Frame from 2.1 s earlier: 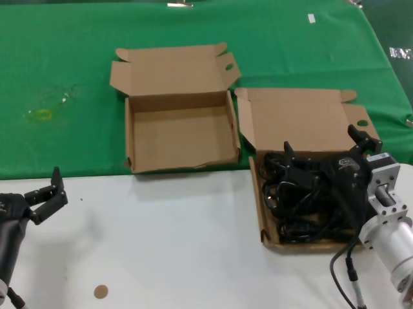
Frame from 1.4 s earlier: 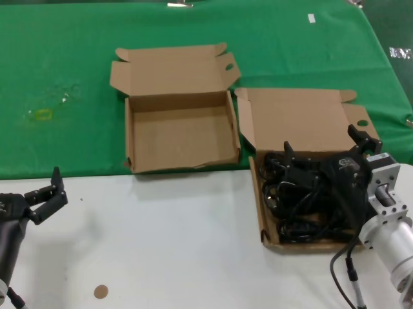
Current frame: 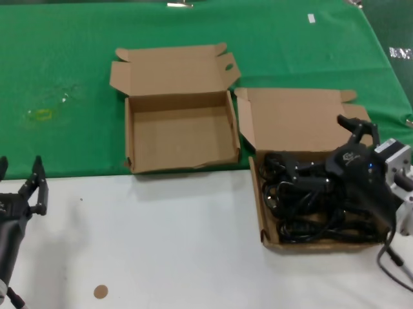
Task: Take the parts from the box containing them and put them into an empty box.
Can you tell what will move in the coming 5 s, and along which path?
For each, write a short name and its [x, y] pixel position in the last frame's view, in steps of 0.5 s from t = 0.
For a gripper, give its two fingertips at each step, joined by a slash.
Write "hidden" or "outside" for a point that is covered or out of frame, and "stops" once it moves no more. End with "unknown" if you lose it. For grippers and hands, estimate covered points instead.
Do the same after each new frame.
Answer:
bundled black power cable: [310, 191] [310, 191] [310, 191] [309, 190] [309, 190] [309, 188] [310, 179] [303, 158] [252, 133] [202, 122] [167, 118]
robot's left gripper: [4, 164]/[44, 162] [18, 161]/[32, 160] [22, 160]/[28, 160] stops
robot's right gripper: [288, 155]/[342, 119] [309, 175]/[334, 112] [334, 209]/[328, 142] [332, 212]/[317, 151] [327, 204]/[314, 154] [321, 194]/[313, 166] [321, 185]/[318, 171] [314, 160]/[312, 149] [263, 137]/[260, 125] [198, 126]/[195, 115] [176, 122]/[174, 111]

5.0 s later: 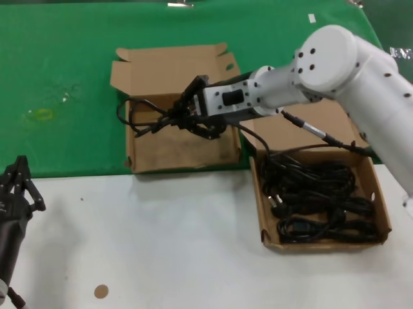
bundled black power cable: [167, 118] [174, 117] [174, 134] stops
robot's left gripper: [22, 160]/[28, 160] [22, 160]/[28, 160] [22, 160]/[28, 160] [22, 160]/[28, 160] [21, 160]/[28, 160] [15, 161]/[35, 160] [0, 165]/[46, 162] outside/[55, 166] outside/[58, 168] stops
robot's right gripper: [176, 122]/[174, 111] [181, 119]/[179, 109] [184, 121]/[180, 102] [186, 122]/[179, 86] [188, 130]/[179, 77] [177, 140]/[184, 81] [182, 141]/[208, 88] [207, 141]/[249, 98] [247, 143]/[301, 114] [288, 147]/[349, 131] [289, 147]/[350, 131]

